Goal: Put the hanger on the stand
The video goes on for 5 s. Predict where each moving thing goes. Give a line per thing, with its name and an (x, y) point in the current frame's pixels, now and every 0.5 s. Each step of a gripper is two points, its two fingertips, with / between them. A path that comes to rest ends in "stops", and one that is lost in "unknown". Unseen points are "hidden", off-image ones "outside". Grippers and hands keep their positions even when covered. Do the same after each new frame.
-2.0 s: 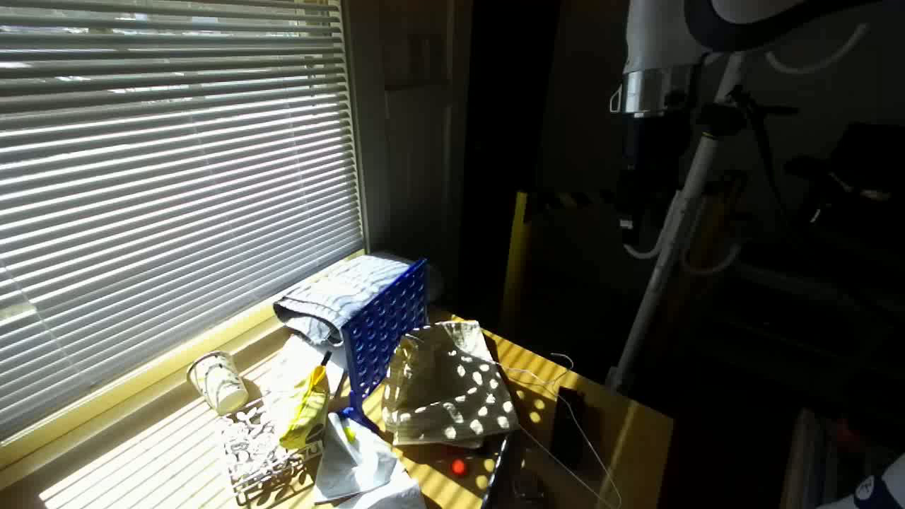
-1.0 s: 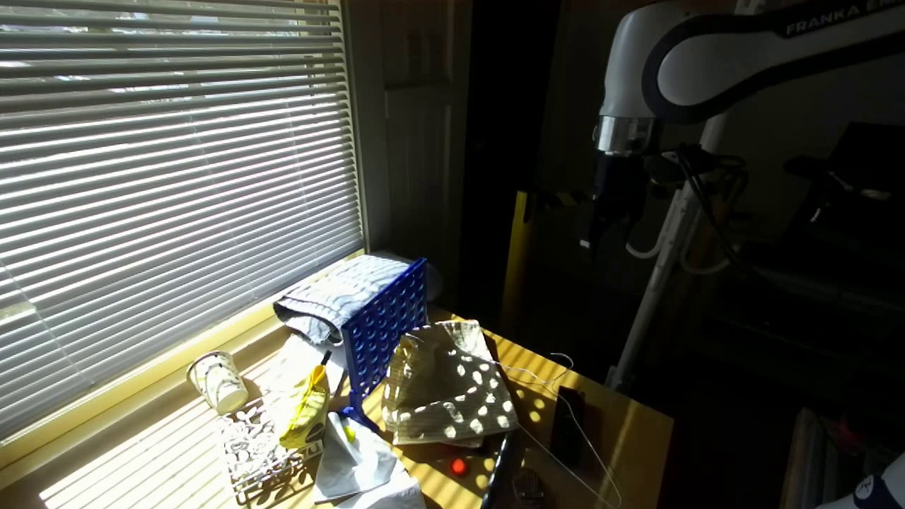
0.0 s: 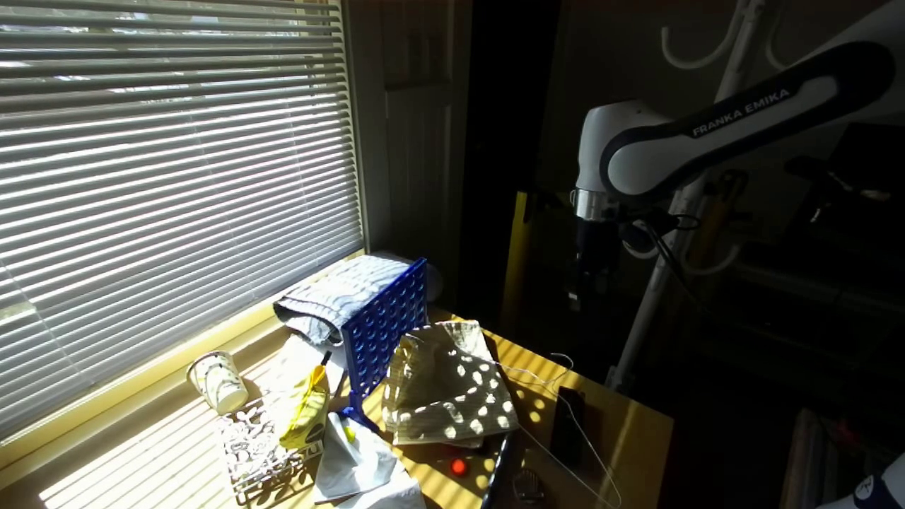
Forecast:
black robot gripper: (574, 311)/(601, 296) (581, 330)/(604, 313) (586, 352)/(603, 334) (589, 368)/(604, 350) (585, 380)/(600, 362) (574, 375)/(590, 359) (563, 370)/(580, 355) (553, 380)/(570, 365) (543, 395)/(562, 376) (543, 403)/(563, 382) (544, 404)/(563, 383)

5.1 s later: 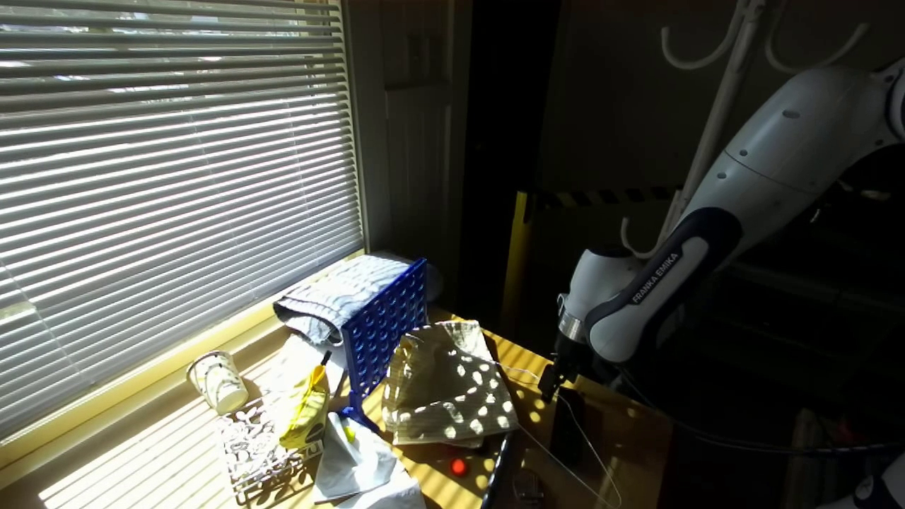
white wire hanger: (544, 423) (543, 420) (542, 417) (542, 419) (541, 421) (537, 424) (534, 426) (542, 415) (540, 390) (557, 371) (587, 364)
black robot gripper: (544, 404)/(563, 383) (536, 398)/(556, 378) (532, 396)/(552, 377) (536, 404)/(554, 383) (539, 408)/(554, 387) (539, 407)/(550, 392) (543, 396)/(547, 392) (541, 387)/(545, 383) (548, 355)/(552, 352) (568, 329)/(572, 327) (593, 317)/(597, 316)

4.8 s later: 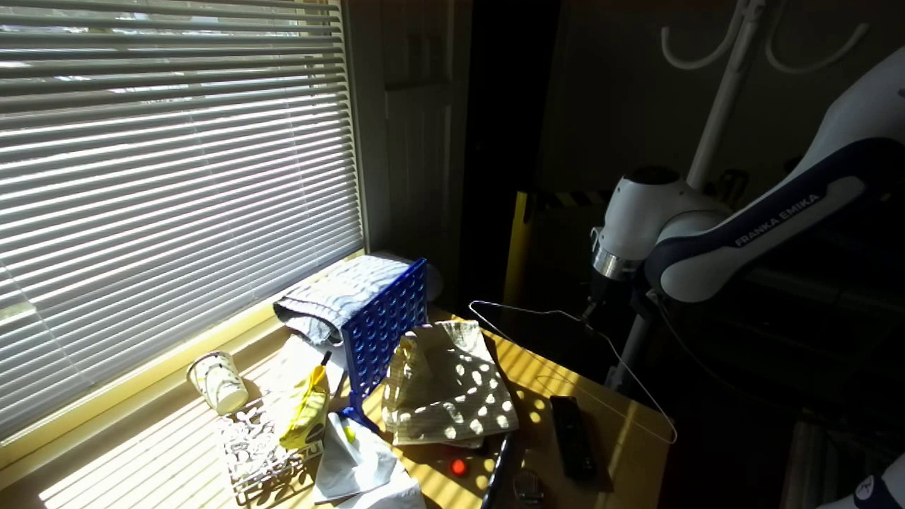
white wire hanger: (574, 365) (607, 358) (639, 348) (655, 347) (655, 348) (655, 349) (639, 351) (641, 359) (648, 361) (668, 352) (689, 344)
black robot gripper: (583, 320)/(587, 318) (611, 311)/(615, 309) (640, 302)/(644, 300) (654, 300)/(659, 299) (653, 302)/(657, 301) (652, 304)/(656, 302) (638, 308)/(642, 307) (635, 320)/(639, 318) (636, 320)/(641, 318) (636, 323)/(644, 316) (635, 327)/(648, 314)

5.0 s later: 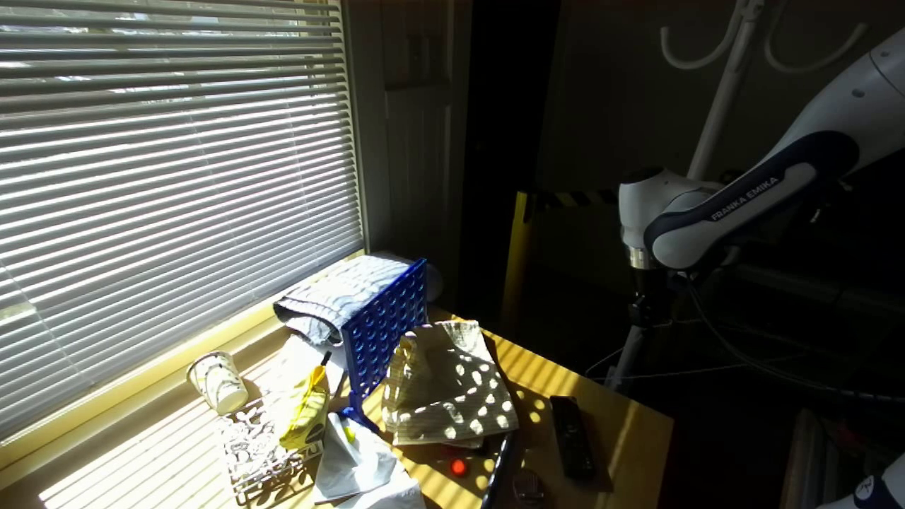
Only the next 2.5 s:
white wire hanger: (689, 344) (624, 323) (656, 334) (644, 334) (632, 332) (620, 329)
black robot gripper: (635, 327)/(648, 314) (628, 330)/(645, 310) (631, 332)/(648, 311) (626, 330)/(647, 309) (614, 329)/(640, 310) (591, 333)/(624, 313)

